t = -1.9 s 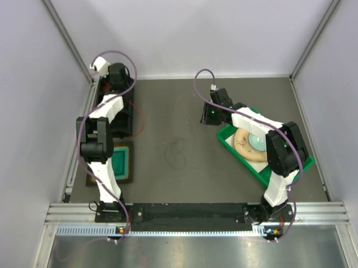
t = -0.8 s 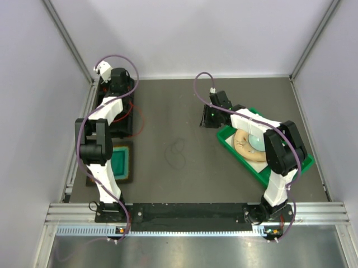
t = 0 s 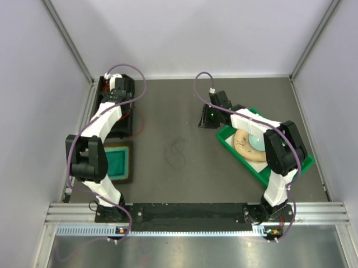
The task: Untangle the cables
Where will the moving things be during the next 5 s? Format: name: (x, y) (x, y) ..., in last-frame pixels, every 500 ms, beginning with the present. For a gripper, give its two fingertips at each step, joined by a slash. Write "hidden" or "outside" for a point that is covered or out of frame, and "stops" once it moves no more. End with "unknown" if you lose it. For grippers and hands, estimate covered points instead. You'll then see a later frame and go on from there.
robot's left gripper: (112, 110)/(126, 106) (104, 127)/(113, 118) (109, 125)/(114, 119) (109, 109)/(109, 109) (105, 94)/(105, 94) (102, 103)/(102, 102) (97, 99)/(105, 91) (123, 91)/(131, 89) (124, 101)/(133, 101) (122, 101)/(131, 101) (121, 101)/(125, 101)

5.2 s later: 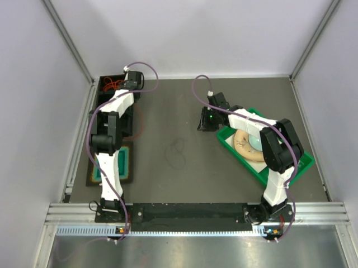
robot's left gripper: (121, 101)/(124, 102) (120, 100)/(131, 101) (121, 104)/(128, 105) (121, 102)/(121, 102) (119, 97)/(119, 97) (123, 99)/(123, 99) (126, 106)/(128, 106) (119, 94)/(132, 94) (137, 101)/(150, 103) (136, 126)/(147, 124) (138, 127)/(147, 126)

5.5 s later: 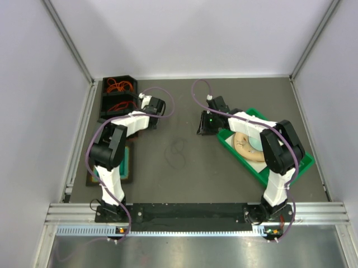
red cable: (126, 114) (128, 114) (130, 105) (127, 101) (134, 102) (135, 101) (136, 100) (140, 104) (143, 106) stops
robot's left gripper: (140, 128)/(147, 127) (143, 120)/(143, 120) (136, 87)/(136, 87) (122, 82)/(122, 82) (116, 93)/(116, 93) (114, 105)/(118, 106) (110, 93)/(122, 92) (123, 94)/(136, 94) (127, 102)/(141, 104) (130, 110)/(140, 111) (132, 110)/(138, 111)

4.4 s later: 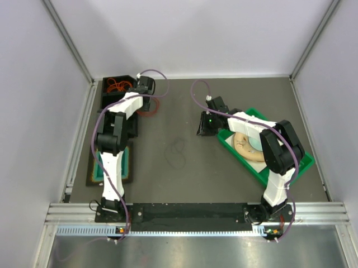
robot's left gripper: (130, 108)/(141, 110) (132, 111)/(137, 111) (132, 107)/(139, 108) (133, 106)/(139, 106) (132, 106)/(137, 106) (133, 108)/(136, 108) (134, 107)/(134, 107) (131, 95)/(131, 95) (108, 92)/(108, 92) (109, 106)/(115, 105) (137, 88)/(147, 89)

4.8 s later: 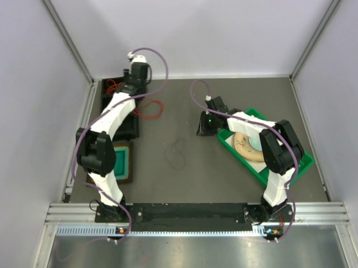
red cable: (147, 108) (149, 109) (149, 109) (149, 109) (159, 111) (132, 87) (116, 85) (113, 86) (114, 88) (117, 94) (117, 96)
robot's left gripper: (128, 87)/(138, 87) (145, 106)/(157, 110) (158, 108)/(166, 108) (163, 108)/(163, 108) (163, 90)/(163, 90) (127, 59)/(127, 59) (107, 47)/(107, 47) (102, 49)/(102, 49) (106, 51)/(106, 51) (112, 63)/(112, 63) (121, 75)/(121, 75)
robot's right gripper: (197, 135)/(200, 135) (205, 141)/(209, 141) (217, 133)/(221, 133) stops

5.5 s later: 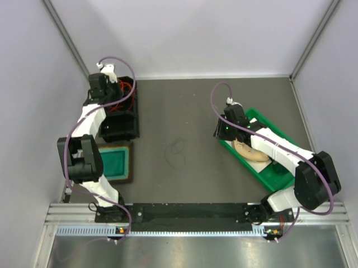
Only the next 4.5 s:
red cable: (117, 98) (114, 97) (111, 96) (110, 96) (111, 95) (112, 96) (114, 98) (117, 99) stops
robot's left gripper: (122, 93)/(122, 93) (119, 95)/(119, 95) (120, 96)/(120, 96) (121, 91)/(121, 91) (124, 89)/(124, 89) (126, 90)/(126, 90) (125, 98)/(126, 97) (123, 94)/(128, 90) (107, 70)/(115, 63) (98, 100)/(106, 93)

